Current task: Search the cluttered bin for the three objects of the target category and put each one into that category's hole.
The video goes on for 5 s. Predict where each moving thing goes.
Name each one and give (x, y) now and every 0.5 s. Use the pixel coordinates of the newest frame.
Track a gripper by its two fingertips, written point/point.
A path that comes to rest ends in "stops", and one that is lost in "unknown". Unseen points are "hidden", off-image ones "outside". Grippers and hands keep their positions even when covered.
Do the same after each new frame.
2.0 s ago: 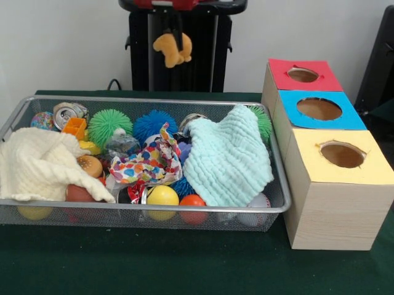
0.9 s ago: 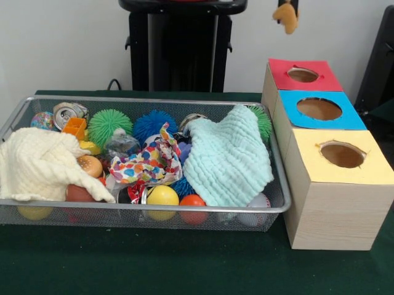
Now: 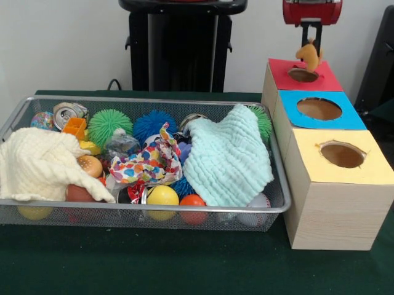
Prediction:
orange plush toy: (309, 57) (300, 63) (295, 67) (293, 68) (292, 67) hidden hidden hidden hidden hidden hidden
gripper: (301, 59)/(301, 59) (294, 64)/(293, 64) (300, 66)/(280, 64) (298, 65)/(278, 62) (298, 60)/(277, 57) (294, 58)/(273, 55) (290, 58)/(269, 55) (292, 57)/(270, 54) (272, 65)/(249, 61) (230, 79)/(208, 74) (160, 106)/(140, 100)

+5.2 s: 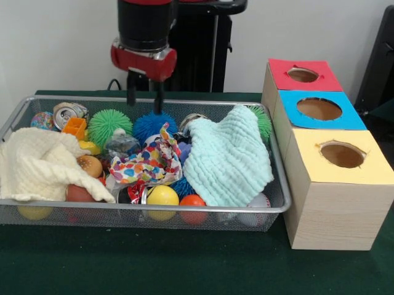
cream cloth: (44, 166) (44, 166) (44, 166) (42, 166) (38, 166) stops
gripper: (162, 105)/(142, 99) (124, 133)/(104, 126) (103, 165)/(83, 158) (87, 186)/(67, 179) (79, 184)/(58, 177) (56, 182)/(56, 182) (57, 179)/(57, 179) (36, 152)/(28, 149) (38, 156)/(12, 146) (61, 175)/(38, 167) (70, 184)/(49, 177)

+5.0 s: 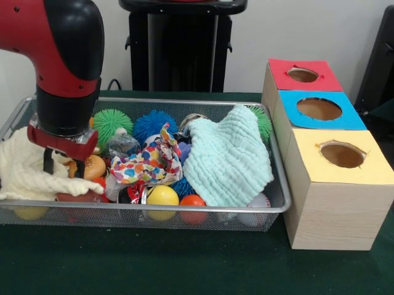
cream cloth: (39, 167) (38, 167) (39, 165) (45, 149) (61, 108) (67, 88) (90, 79) (132, 73) (147, 103) (160, 117) (174, 120)
yellow plush toy: (67, 167) hidden (59, 159) (61, 128) hidden hidden hidden (147, 39) (160, 71) (192, 93) (222, 102)
gripper: (69, 185)/(47, 178) (53, 181)/(53, 181) (47, 164)/(47, 164) (47, 110)/(47, 110) (55, 53)/(55, 53) (63, 30)/(63, 30) (87, 18)/(87, 18) (129, 25)/(129, 25) (144, 62)/(144, 62) (176, 85)/(176, 85) (213, 96)/(213, 96)

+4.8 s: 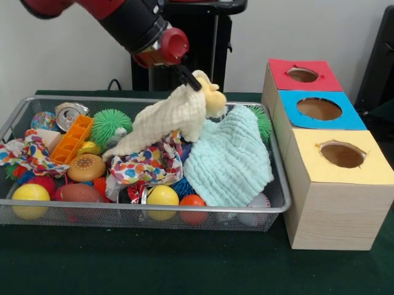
cream cloth: (164, 119) (187, 122) (206, 124) stops
yellow plush toy: (209, 97) (240, 109) (266, 119) stops
gripper: (194, 90)/(194, 90) (236, 101)/(236, 101) (263, 108)/(248, 114) (262, 107)/(246, 116) (231, 119)/(210, 127) (212, 110)/(185, 116) (219, 73)/(194, 76) (242, 73)/(219, 76) (256, 86)/(234, 87) (241, 88)/(219, 87) (238, 83)/(217, 82)

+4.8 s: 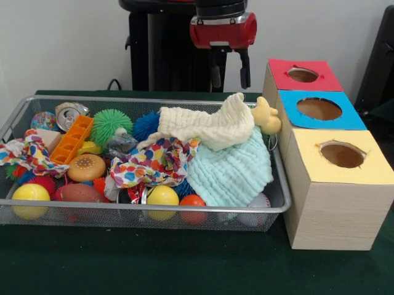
gripper: (239, 87)/(217, 86) (244, 81)/(225, 79) (261, 81)/(244, 77) (258, 81)/(243, 76) (265, 85)/(249, 81) (273, 93)/(256, 90) (271, 95)/(254, 91) (269, 103)/(253, 98) (269, 106)/(253, 102) (270, 107)/(254, 103) (277, 96)/(259, 92)

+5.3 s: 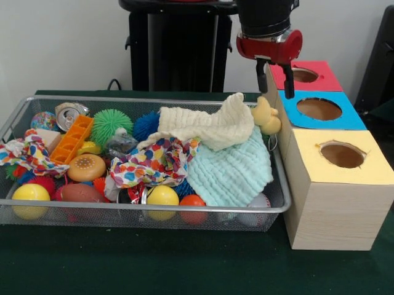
yellow plush toy: (265, 117) (265, 117) (264, 118) (264, 118) (264, 117) (264, 117) (264, 117) (264, 117) (264, 119) (264, 125) (263, 125)
gripper: (282, 96)/(263, 92) (276, 108)/(257, 104) (265, 123)/(247, 118) (257, 120)/(239, 113) (258, 94)/(240, 88) (251, 97)/(234, 90) (242, 107)/(225, 100) (251, 102)/(234, 96) (256, 103)/(239, 97) (255, 122)/(238, 116) (256, 120)/(240, 114)

